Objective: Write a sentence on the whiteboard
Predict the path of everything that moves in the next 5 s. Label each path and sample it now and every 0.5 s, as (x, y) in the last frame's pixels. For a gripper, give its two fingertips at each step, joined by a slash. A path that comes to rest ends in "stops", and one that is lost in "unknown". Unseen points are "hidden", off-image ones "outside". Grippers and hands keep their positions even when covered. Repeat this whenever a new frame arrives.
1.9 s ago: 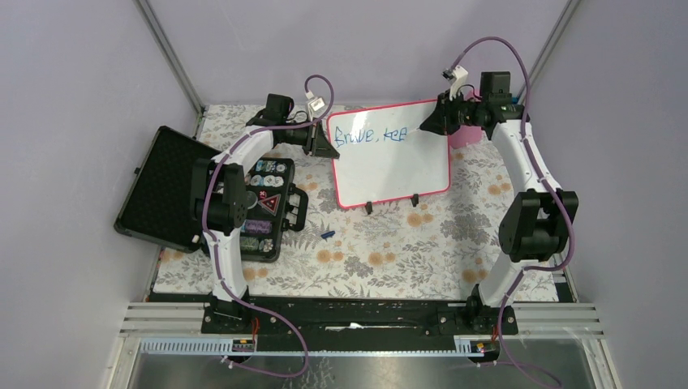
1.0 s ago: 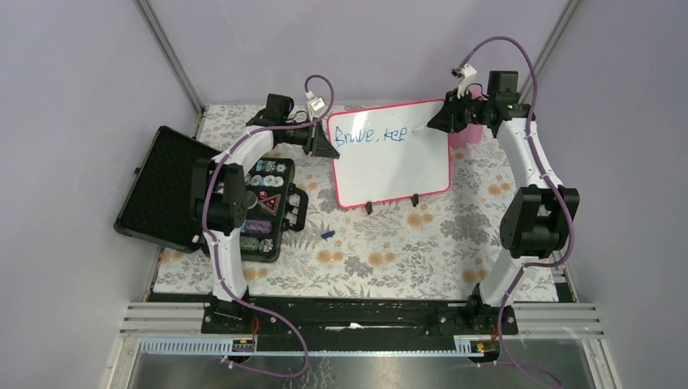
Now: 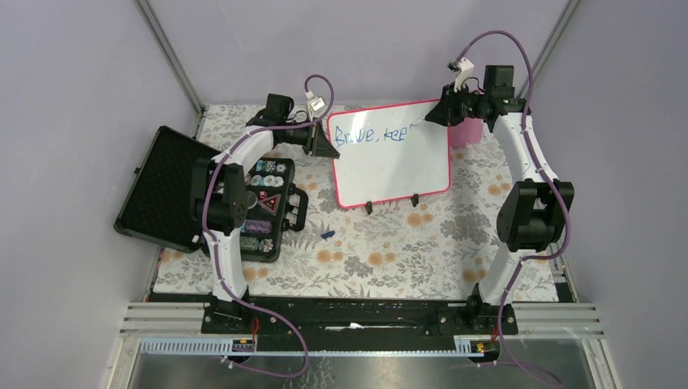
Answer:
white marker pen: (425, 119) (424, 124) (423, 133) (421, 135) (422, 129) (425, 126) stops
robot's right gripper: (426, 118)/(427, 117) (425, 121)/(427, 120) (424, 132)/(426, 131) (418, 138)/(420, 137) (420, 127)/(421, 126) (428, 125)/(430, 125) (428, 121)/(430, 121) stops

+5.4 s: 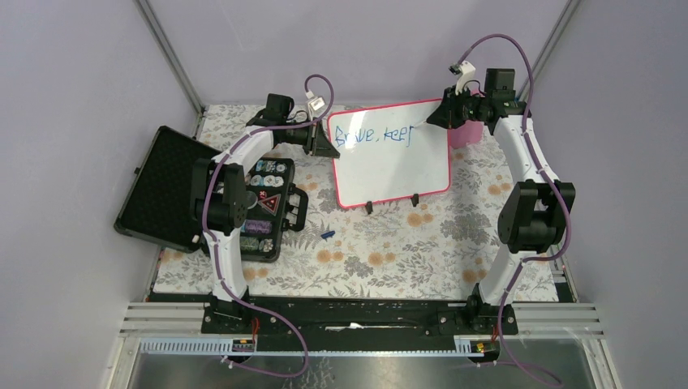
white marker pen: (426, 121) (427, 126) (426, 128) (425, 128) (425, 129) (417, 133) (407, 137) (391, 150) (382, 156) (380, 158) (377, 160)
robot's right gripper: (428, 120)/(430, 119) (428, 123)/(430, 122) (427, 126)/(428, 125) (426, 126)/(427, 125) (425, 126)/(427, 125) (425, 127)/(426, 126) (416, 127)/(417, 126) (389, 151)/(391, 150) (384, 153)/(385, 152) (382, 155)/(383, 154) (378, 158)/(380, 157)

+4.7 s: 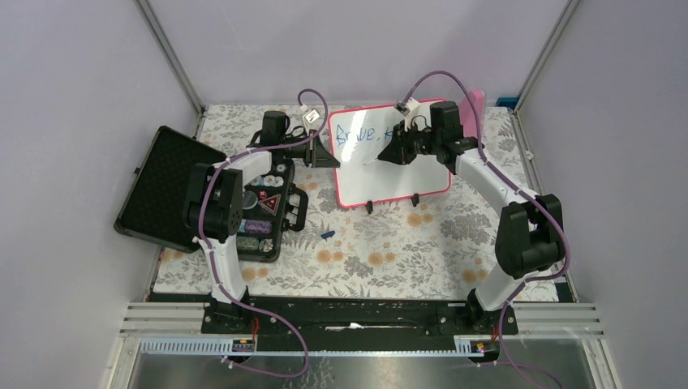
white marker pen: (378, 159) (378, 159) (376, 157) (374, 158) (373, 161) (373, 163) (374, 160) (375, 157) (376, 165) (375, 172) (371, 172)
robot's right gripper: (379, 156)/(380, 155) (379, 157)/(380, 155) (379, 156)/(380, 155) (370, 156)/(371, 155) (370, 160)/(371, 158) (373, 162)/(375, 161) (376, 155)/(377, 154) (376, 155)/(377, 153) (376, 163)/(378, 162) (374, 172)/(375, 171) (369, 171)/(370, 170)

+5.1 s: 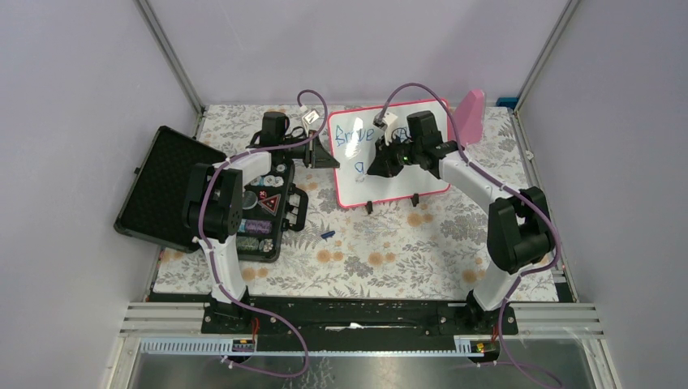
white marker pen: (370, 172) (379, 165) (385, 160) (381, 162) (380, 160) (376, 160) (377, 163) (379, 162) stops
robot's right gripper: (368, 172)/(370, 170) (388, 156)/(389, 155) (386, 158)/(388, 157) (382, 160)/(384, 159) (380, 158)/(382, 157) (376, 158)/(378, 157) (377, 163)/(378, 162) (380, 164)/(381, 162) (380, 161)/(382, 160) (380, 160)/(381, 159) (385, 158)/(387, 157)

